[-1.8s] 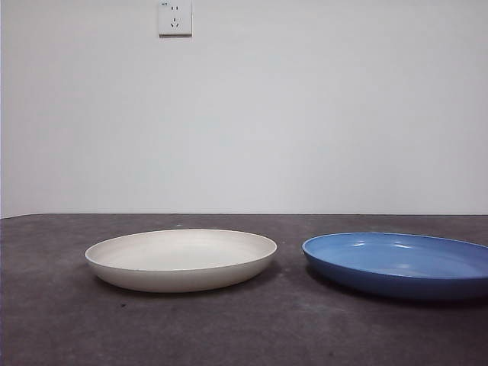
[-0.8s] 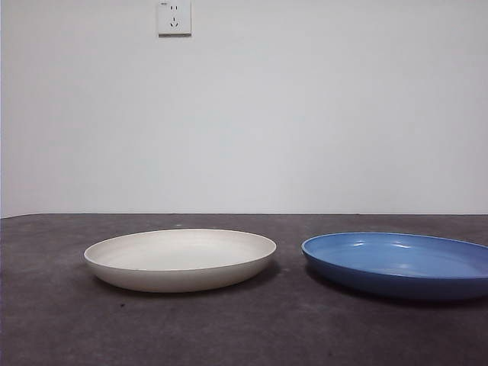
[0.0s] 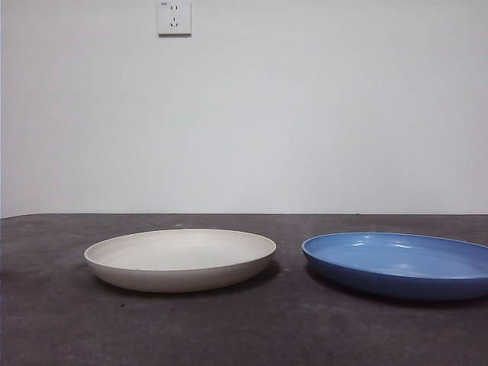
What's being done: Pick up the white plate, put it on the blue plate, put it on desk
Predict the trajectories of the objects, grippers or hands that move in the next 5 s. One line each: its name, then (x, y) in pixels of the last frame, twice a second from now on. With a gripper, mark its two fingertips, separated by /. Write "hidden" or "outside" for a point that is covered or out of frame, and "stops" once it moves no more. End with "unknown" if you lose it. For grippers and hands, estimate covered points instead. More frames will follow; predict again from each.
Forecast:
left gripper: outside outside (2, 32)/(6, 27) outside (29, 86)/(81, 38) (62, 138)/(117, 114) (81, 203)/(136, 189) (89, 237)/(143, 226) (88, 250)/(133, 243) (94, 255)/(118, 251) (98, 257)/(108, 253)
right gripper: outside outside outside (471, 14)/(478, 19) (469, 14)/(486, 45) (466, 13)/(486, 53) stops

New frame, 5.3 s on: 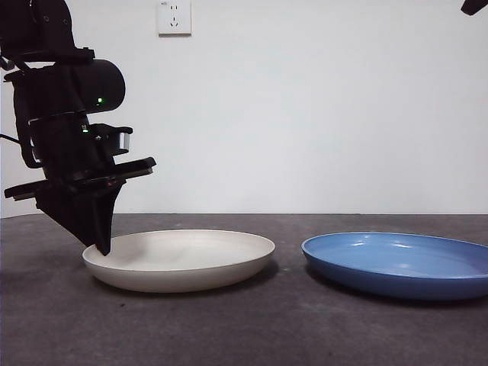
white plate: (178, 261) (183, 249) (217, 173) (292, 165) (346, 186) (393, 239) (401, 251) stops
left gripper: (96, 257)/(106, 254) (101, 231)/(111, 230) (136, 163)/(142, 161) (203, 158)/(209, 156) (253, 178)/(259, 176) (296, 225)/(302, 222) (304, 223)/(318, 218) (288, 142)/(334, 125) (200, 19)/(243, 0) (125, 39)/(167, 1) (136, 56)/(179, 0)

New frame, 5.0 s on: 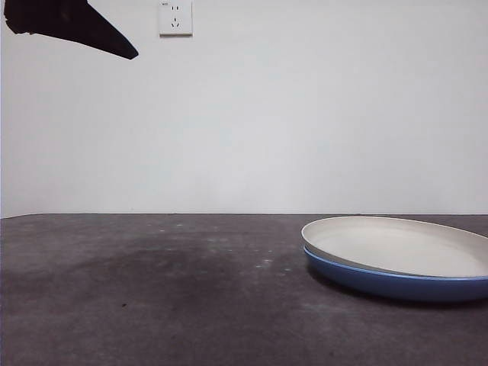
white plate: (401, 251) (401, 251) (401, 251) (401, 251) (401, 251) (398, 252) (396, 243) (381, 209) (326, 193) (279, 201) (256, 223)
blue plate: (403, 265) (403, 265) (403, 265) (403, 265) (403, 265) (401, 265) (399, 256) (383, 219) (328, 204) (280, 211) (258, 234)
right gripper: outside outside (481, 158)/(486, 179) (468, 219)/(486, 237) (466, 252)/(486, 267) (481, 260)/(486, 266) (478, 250)/(486, 254) (458, 206)/(469, 211) (404, 194)/(414, 198) (357, 206)/(367, 209) (332, 226)/(342, 230)

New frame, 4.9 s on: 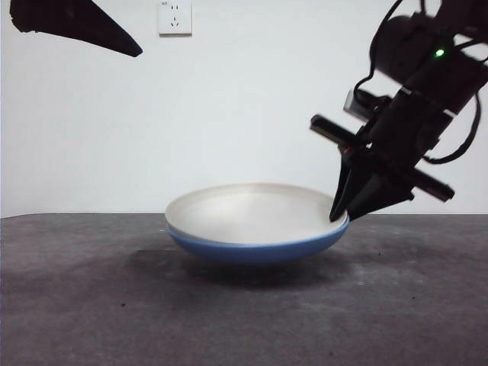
white plate: (256, 218) (256, 244) stops
blue plate: (258, 229) (258, 254) stops
left gripper: (140, 54)/(182, 0) (140, 54)/(181, 0) (140, 54)/(181, 0) (140, 55)/(181, 0) (140, 55)/(181, 0) (140, 55)/(181, 0) (142, 49)/(177, 4) (149, 33)/(163, 14) (152, 26)/(158, 18) outside outside
right gripper: (332, 220)/(342, 224) (332, 247)/(343, 251) (322, 213)/(356, 231) (334, 138)/(370, 161) (366, 68)/(403, 99) (410, 45)/(447, 84) (417, 48)/(447, 80) (425, 58)/(440, 71) (429, 62)/(437, 68) stops

